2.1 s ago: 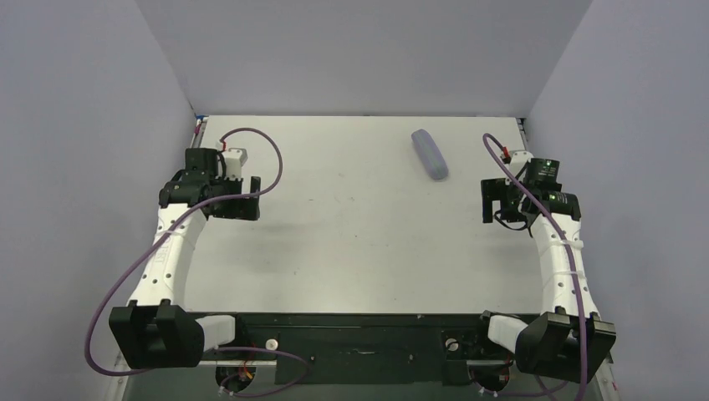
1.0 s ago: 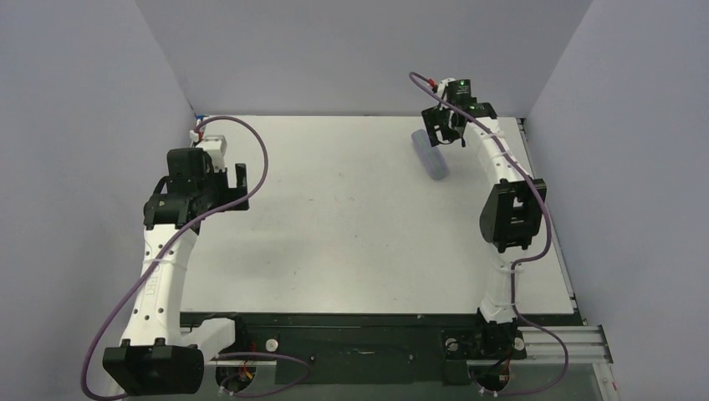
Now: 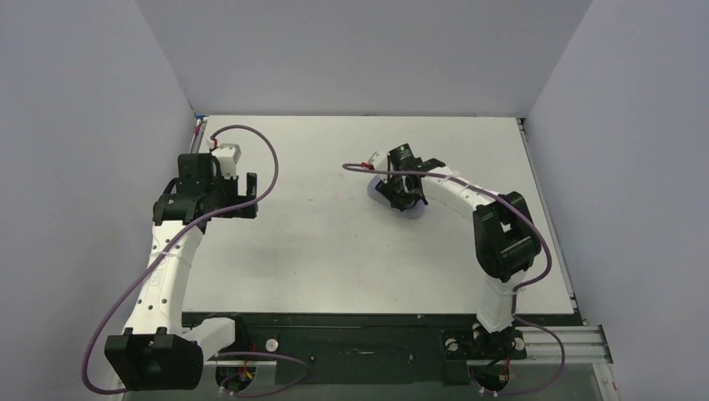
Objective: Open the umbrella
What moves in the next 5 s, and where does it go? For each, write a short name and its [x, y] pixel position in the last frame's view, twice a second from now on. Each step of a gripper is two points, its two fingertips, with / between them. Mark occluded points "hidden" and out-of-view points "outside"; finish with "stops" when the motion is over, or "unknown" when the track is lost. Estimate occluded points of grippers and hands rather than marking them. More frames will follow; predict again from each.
lavender zippered case: [397, 198] [393, 220] [397, 221] [399, 224] [395, 226] stops
robot's left gripper: [224, 205]/[257, 207] [278, 201]/[304, 211] [358, 205]/[376, 213] [376, 240]/[387, 249] [345, 226]/[361, 238] [361, 251]/[370, 264] [351, 249]/[362, 259] [342, 249]/[357, 256] [342, 246]/[349, 246] [353, 244]/[359, 243] [354, 233]/[359, 231]
robot's right gripper: [398, 205]/[406, 196] [442, 228]/[453, 215] [454, 234]/[460, 234] [438, 241]/[451, 241] [410, 242]/[425, 239] [405, 242]/[418, 241] [416, 215]/[418, 191] [413, 231]/[397, 213] [403, 232]/[397, 219] stops

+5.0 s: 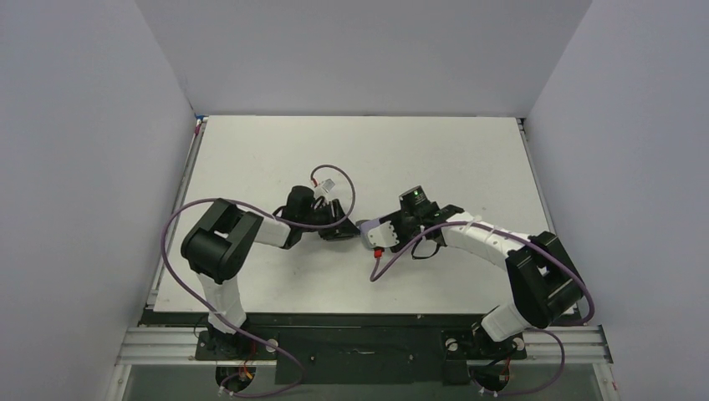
lavender zippered case: [391, 228] [392, 228] [392, 228] [392, 228] [392, 228] [391, 238] stops
robot's left gripper: [354, 233]/[359, 231] [357, 228]/[362, 225] [359, 227]/[362, 225] [359, 229]/[361, 228] [347, 229]/[353, 226] [355, 258]/[360, 270] [362, 264]/[365, 275] [372, 259]/[374, 266] [371, 269]/[371, 269] [368, 268]/[368, 268] [364, 257]/[364, 257]
robot's right gripper: [400, 234]/[396, 223] [401, 235]/[397, 225] [401, 234]/[397, 225] [401, 235]/[398, 225] [402, 235]/[398, 226] [404, 240]/[398, 232] [408, 248]/[402, 240] [410, 250]/[404, 243] [408, 250]/[403, 242] [423, 254]/[412, 230] [419, 246]/[406, 221]

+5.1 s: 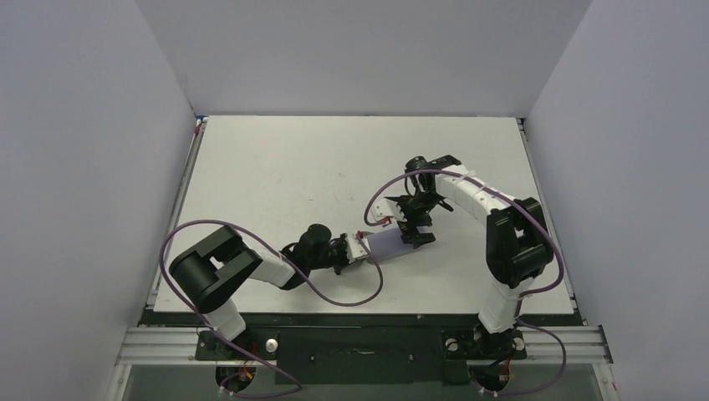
lavender zippered case: [393, 241] [392, 238] [392, 234] [389, 226] [389, 226] [387, 226] [385, 225] [384, 225] [384, 226] [390, 231] [390, 231]
robot's left gripper: [364, 256]/[364, 256] [361, 251]/[361, 251] [372, 249]/[372, 249] [366, 241]/[366, 241] [348, 230]/[355, 239] [367, 225]/[374, 233] [371, 229]/[371, 229] [384, 250]/[384, 250] [380, 253]/[380, 253] [357, 236]/[357, 236] [359, 237]/[359, 237]
robot's right gripper: [412, 248]/[402, 225] [404, 246]/[404, 232] [396, 245]/[403, 234] [385, 232]/[402, 226] [377, 214]/[394, 209] [377, 221]/[389, 220] [378, 220]/[388, 220] [374, 219]/[383, 219] [379, 213]/[389, 216] [408, 228]/[428, 228] [414, 233]/[417, 210]

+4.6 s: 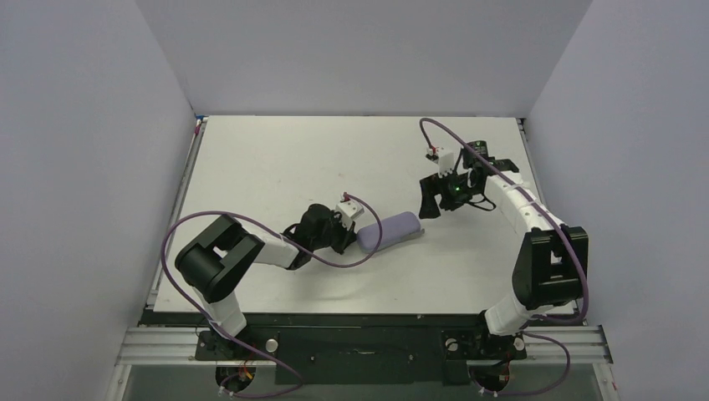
lavender zippered case: [390, 231] [390, 231] [390, 231] [387, 237] [387, 235] [393, 235] [403, 238] [404, 244] [404, 249] [401, 247] [393, 241]
robot's left gripper: [357, 237]/[357, 237] [359, 237]/[359, 237] [359, 238]/[359, 238] [353, 243]/[353, 243] [353, 248]/[353, 248] [359, 272]/[359, 272] [343, 246]/[352, 261] [373, 253]/[378, 269] [376, 266]/[376, 266] [379, 276]/[379, 276] [378, 259]/[378, 259]
robot's right gripper: [420, 217]/[437, 209] [407, 235]/[406, 211] [401, 235]/[399, 215] [397, 242]/[398, 226] [395, 243]/[399, 229] [398, 237]/[402, 225] [419, 247]/[415, 234] [417, 252]/[412, 239] [418, 252]/[414, 239] [413, 251]/[412, 238] [402, 246]/[407, 236]

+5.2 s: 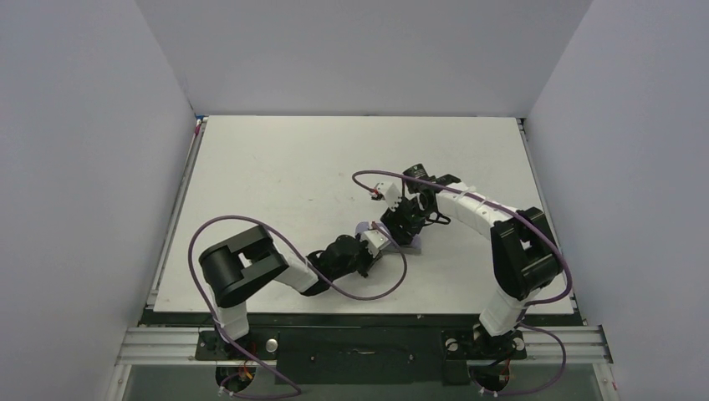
lavender zippered case: [389, 238] [384, 229] [382, 224] [371, 233] [365, 239] [358, 243] [357, 245] [356, 247] [354, 248] [364, 238] [413, 215]
beige and black folded umbrella: hidden hidden hidden hidden [370, 237] [364, 243] [363, 244] [363, 244] [363, 244] [373, 234] [421, 214]
robot's left gripper: [382, 255]/[382, 255] [382, 248]/[382, 248] [345, 227]/[361, 239] [325, 232]/[345, 242] [318, 206]/[339, 213] [313, 216]/[334, 219] [314, 216]/[336, 218] [312, 237]/[331, 238] [310, 241]/[329, 242] [306, 240]/[326, 241] [294, 206]/[318, 208]
robot's right gripper: [395, 245]/[402, 235] [388, 240]/[397, 233] [387, 232]/[399, 227] [377, 236]/[386, 232] [362, 252]/[366, 247] [351, 263]/[357, 252] [344, 269]/[350, 256] [354, 241]/[364, 230] [359, 240]/[376, 229] [362, 238]/[364, 237] [413, 208]/[414, 207]

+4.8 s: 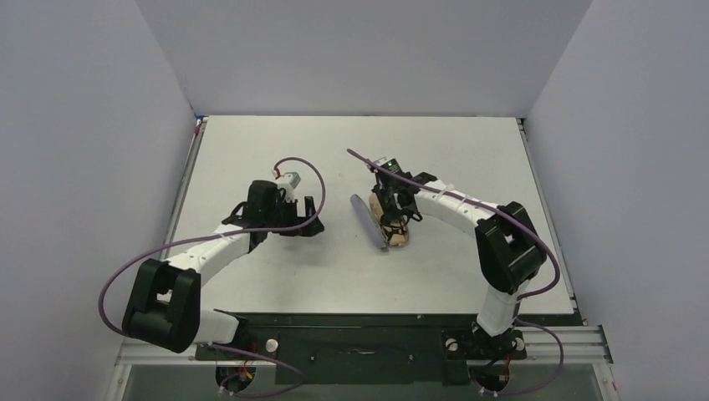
lavender zippered case: [380, 220] [479, 205] [496, 202] stops
beige and black folded umbrella: [389, 218] [486, 206] [499, 173] [493, 139] [388, 173] [350, 214] [349, 185] [344, 163] [327, 171] [327, 181] [328, 187]
robot's left gripper: [299, 226]/[323, 227] [283, 193]/[308, 195] [280, 180]/[305, 184] [266, 160]/[295, 168] [320, 172]/[336, 205] [335, 188]/[337, 225] [290, 166]/[312, 192] [308, 159]/[318, 153] [320, 149]/[325, 145] [324, 152]/[327, 151] [331, 162]/[334, 161]
robot's right gripper: [389, 216]/[390, 216] [486, 203]/[487, 203] [507, 183]/[509, 183] [496, 140]/[498, 140] [382, 177]/[382, 177] [357, 216]/[357, 215] [367, 199]/[367, 198] [352, 159]/[353, 158] [332, 177]/[333, 176] [330, 171]/[349, 156] [312, 188]/[329, 174]

